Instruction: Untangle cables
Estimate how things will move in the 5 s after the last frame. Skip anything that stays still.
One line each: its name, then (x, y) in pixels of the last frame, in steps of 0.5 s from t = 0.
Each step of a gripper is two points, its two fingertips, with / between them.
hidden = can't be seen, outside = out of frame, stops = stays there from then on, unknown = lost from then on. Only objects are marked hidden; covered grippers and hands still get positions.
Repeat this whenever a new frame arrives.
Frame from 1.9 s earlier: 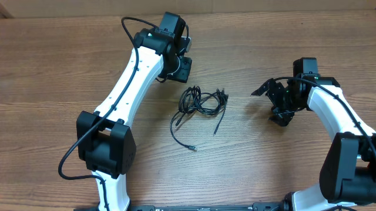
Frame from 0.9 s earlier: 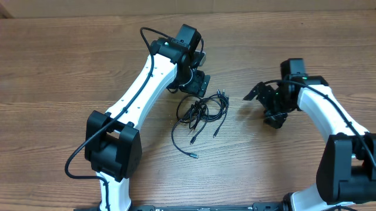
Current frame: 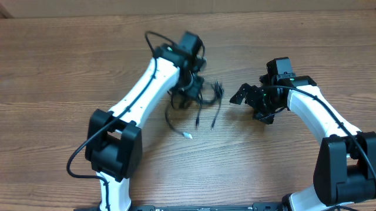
tangled black cables: (194, 103) (188, 103) (185, 103) stops
robot's left gripper: (190, 90)/(190, 90) (178, 87)/(190, 92) (189, 79)/(192, 81) (203, 96)/(206, 97) (196, 97)/(200, 99) (197, 99)/(201, 101) (195, 102)/(200, 104) (197, 103)/(202, 106) (197, 103)/(202, 107) (197, 103)/(202, 106) (200, 107)/(200, 107)
robot's right gripper: (231, 102)/(251, 115) (229, 102)/(242, 109) (228, 101)/(242, 108) stops

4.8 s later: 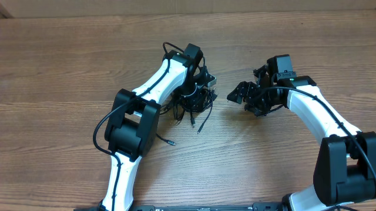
tangled black cables: (185, 104) (183, 106) (182, 107) (180, 108) (177, 108) (175, 109) (173, 109) (173, 109) (173, 109) (175, 110) (178, 110)
robot's left gripper: (197, 105)/(201, 108) (200, 108)/(200, 108) (200, 105)/(200, 105) (200, 107)/(200, 108) (188, 103)/(192, 104) (183, 103)/(187, 103) (180, 72)/(188, 71) (162, 72)/(178, 66) (162, 74)/(178, 68) (164, 73)/(176, 69) (170, 75)/(184, 72)
robot's right gripper: (229, 98)/(244, 106) (226, 96)/(243, 105) (222, 99)/(237, 106) (204, 99)/(218, 102) (205, 98)/(221, 103) (211, 98)/(222, 103) (209, 95)/(221, 98) (202, 97)/(212, 96) (194, 96)/(207, 91) (193, 99)/(202, 94) (203, 103)/(205, 102)

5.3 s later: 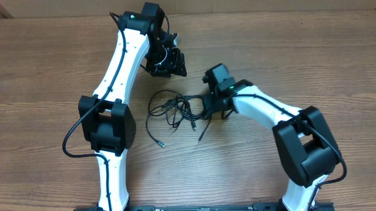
tangled black cables: (179, 111) (189, 108) (197, 106) (200, 104) (201, 104) (201, 104) (202, 104) (203, 104) (203, 105) (203, 107) (201, 109)
robot's left gripper: (173, 76)/(187, 75) (198, 85)/(203, 86) (208, 91)/(213, 93) (212, 85)/(216, 89) (222, 81)/(226, 87) (215, 94)/(221, 99) (215, 102)/(219, 109) (218, 98)/(223, 105) (218, 100)/(224, 106) (217, 103)/(224, 110) (215, 107)/(221, 115)
robot's right gripper: (211, 105)/(211, 105) (219, 113)/(219, 113) (228, 108)/(228, 108) (232, 101)/(232, 101) (232, 102)/(232, 102) (232, 102)/(232, 102) (232, 101)/(232, 101) (233, 100)/(233, 100) (233, 106)/(236, 108) (236, 108)/(242, 112) (228, 110)/(237, 115)

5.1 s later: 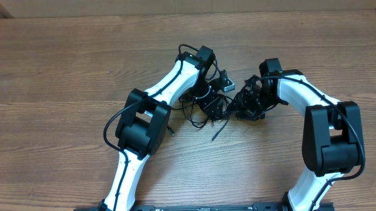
tangled black cables: (201, 109) (200, 109) (199, 109) (198, 109) (199, 109) (200, 110) (201, 107) (202, 105) (196, 98) (188, 98) (189, 108)
robot's left gripper: (215, 107)/(221, 114) (214, 107)/(220, 114) (212, 107)/(219, 115) (212, 107)/(218, 115) (213, 108)/(221, 117) (218, 111)/(223, 117) (220, 119)/(220, 120) (215, 104)/(215, 104) (214, 71)/(215, 72) (169, 52)/(170, 51) (132, 65)/(154, 62)
robot's right gripper: (228, 111)/(236, 116) (224, 112)/(233, 117) (220, 118)/(233, 123) (220, 115)/(230, 118) (228, 118)/(229, 118) (229, 118)/(229, 118) (230, 118)/(230, 118) (232, 110)/(232, 110) (229, 107)/(229, 107) (230, 106)/(230, 106) (233, 105)/(233, 105)

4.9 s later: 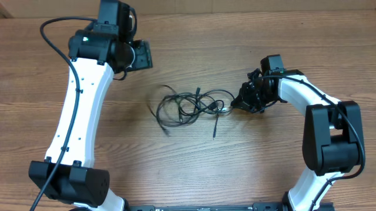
tangled black cables: (189, 108) (188, 108) (188, 108) (188, 108) (189, 108) (190, 107) (185, 107) (181, 109) stops
robot's left gripper: (128, 64)/(150, 60) (174, 78)/(191, 84) (211, 97)/(225, 109) (204, 105)/(213, 114) (209, 111)/(209, 111) (197, 83)/(197, 83) (157, 87)/(158, 87) (135, 87)/(156, 86) (180, 87)/(192, 93) (193, 97)/(201, 106) (191, 103)/(193, 111)

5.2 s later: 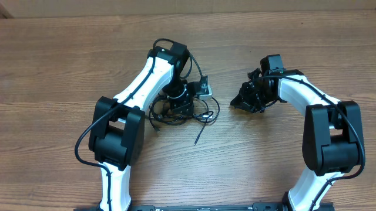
tangled black cables: (180, 109) (180, 110) (179, 111) (179, 111) (179, 111) (179, 111) (179, 112) (180, 110) (183, 104) (183, 102) (180, 102)
robot's left gripper: (190, 109)/(191, 115) (189, 113)/(190, 121) (191, 116)/(191, 116) (191, 108)/(192, 111) (191, 105)/(192, 118) (192, 110)/(193, 121) (193, 110)/(194, 121) (194, 117)/(194, 118) (200, 99)/(200, 99) (194, 72)/(194, 72) (157, 61)/(157, 61)
robot's right gripper: (233, 104)/(234, 105) (232, 103)/(234, 105) (231, 103)/(235, 106) (222, 101)/(228, 106) (221, 101)/(227, 106) (222, 101)/(228, 107) (221, 101)/(229, 107) (221, 101)/(229, 107) (221, 100)/(229, 107) (215, 101)/(221, 106) (213, 105)/(213, 105)

